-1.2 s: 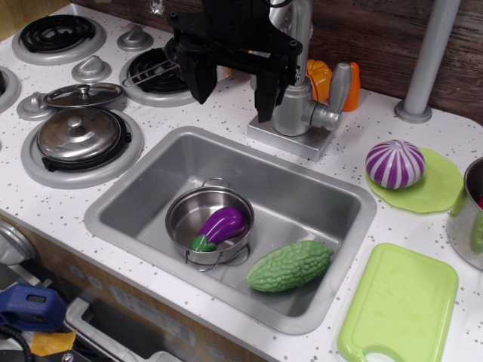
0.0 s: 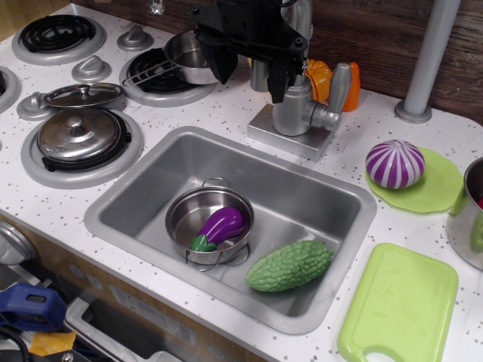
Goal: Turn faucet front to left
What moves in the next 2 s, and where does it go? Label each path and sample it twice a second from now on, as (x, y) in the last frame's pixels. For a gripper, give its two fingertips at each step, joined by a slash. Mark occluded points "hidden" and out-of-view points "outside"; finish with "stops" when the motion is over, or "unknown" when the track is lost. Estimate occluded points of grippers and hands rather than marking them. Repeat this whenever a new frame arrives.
gray faucet spout: (285, 41) (282, 37) (279, 33) (278, 29) (280, 24)
black robot gripper: (223, 84)/(277, 103) (220, 78)/(262, 93) (216, 73)/(247, 84) (208, 55)/(231, 65) (205, 35)/(224, 46)

